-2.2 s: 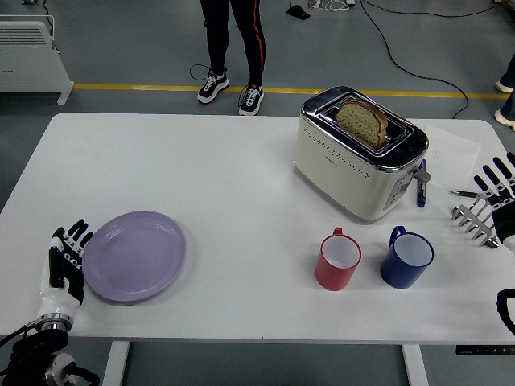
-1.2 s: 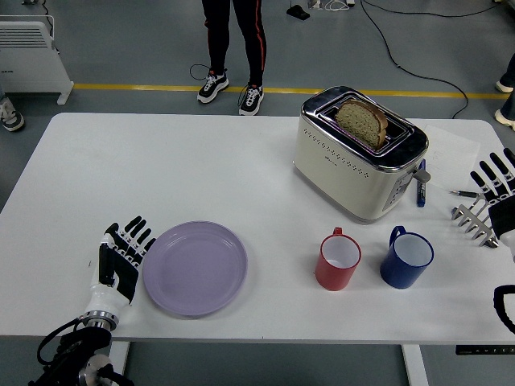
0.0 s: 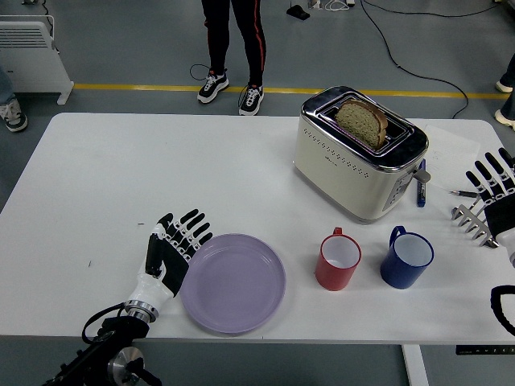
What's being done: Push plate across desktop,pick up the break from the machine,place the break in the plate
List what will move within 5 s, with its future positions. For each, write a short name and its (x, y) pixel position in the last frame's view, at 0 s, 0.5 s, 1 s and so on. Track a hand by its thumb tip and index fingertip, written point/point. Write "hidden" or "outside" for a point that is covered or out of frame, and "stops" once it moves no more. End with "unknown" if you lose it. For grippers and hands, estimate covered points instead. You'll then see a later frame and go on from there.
slice of bread: (360, 135) (360, 135) (360, 135) (360, 135) (360, 135) (360, 135) (359, 135) (354, 126) (338, 90) (278, 110) (225, 198)
left robot hand: (170, 215)/(196, 211) (104, 201)/(131, 192) (20, 193)/(48, 180) (8, 196)/(35, 182) (6, 201)/(33, 188) (10, 209)/(37, 196) (7, 212)/(34, 199) (1, 208)/(29, 195) (0, 204)/(27, 191) stops
right robot hand: (513, 158)/(501, 149) (494, 132)/(481, 122) (419, 82)/(420, 60) (345, 86)/(349, 40) (342, 116)/(342, 76) (349, 125)/(355, 99) (349, 124)/(357, 105) (343, 113)/(351, 96) (323, 73)/(330, 55) (262, 90)/(267, 66) (215, 175)/(223, 149)

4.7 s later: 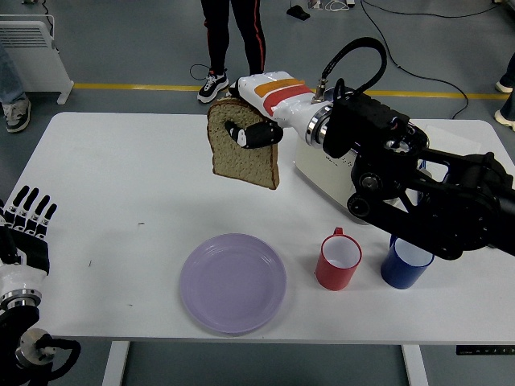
purple plate: (233, 283) (233, 283) (233, 283) (233, 283) (233, 296) stops
slice of bread: (243, 144) (213, 234) (233, 246) (238, 269) (242, 278) (241, 285) stops
left robot hand: (0, 201)/(27, 187) (0, 207)/(24, 194) (1, 213)/(28, 200) (4, 216)/(31, 203) (0, 215)/(28, 202) (0, 211)/(27, 198) (0, 209)/(23, 195) (0, 211)/(10, 199) (0, 211)/(0, 198) (0, 208)/(0, 195) (0, 206)/(0, 193)
right robot hand: (226, 124)/(230, 96) (207, 209)/(219, 183) (230, 224)/(241, 200) (228, 252)/(232, 225) (233, 261)/(237, 232) (219, 253)/(209, 207) (192, 198)/(186, 142) (352, 95)/(339, 54) (513, 100)/(497, 82) (513, 145)/(513, 131) (513, 153)/(513, 140)

